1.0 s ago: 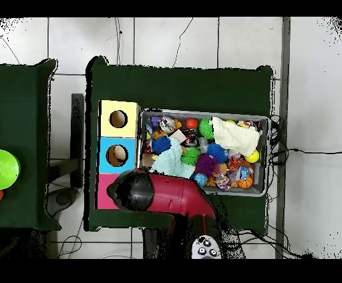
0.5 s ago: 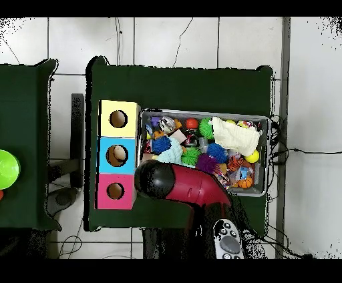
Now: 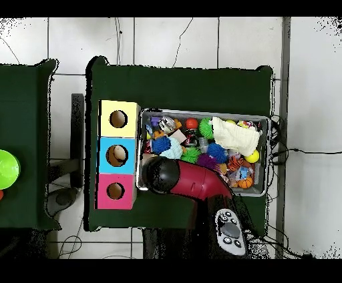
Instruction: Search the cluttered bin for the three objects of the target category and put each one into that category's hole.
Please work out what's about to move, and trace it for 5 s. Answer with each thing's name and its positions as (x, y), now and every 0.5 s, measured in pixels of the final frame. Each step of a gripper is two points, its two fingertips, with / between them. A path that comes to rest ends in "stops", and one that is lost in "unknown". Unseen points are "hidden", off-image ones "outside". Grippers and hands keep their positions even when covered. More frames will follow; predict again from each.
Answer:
gripper: (159, 170)/(170, 171) (150, 177)/(161, 180) (149, 176)/(158, 181) (169, 173)/(178, 180) (173, 176)/(181, 182) (154, 177)/(163, 183) (148, 173)/(156, 180) (168, 169)/(175, 177) (172, 173)/(180, 182) (204, 172)/(210, 183) (241, 181)/(246, 193)

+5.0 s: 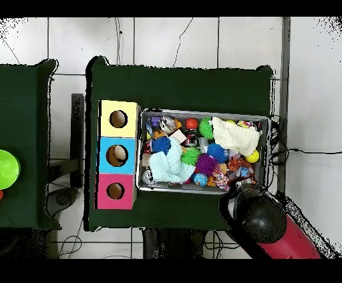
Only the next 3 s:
gripper: (244, 183)/(249, 195) (238, 180)/(243, 191) (232, 177)/(237, 187) (225, 181)/(230, 190) (226, 183)/(232, 191) (234, 184)/(240, 193) (237, 182)/(243, 191)

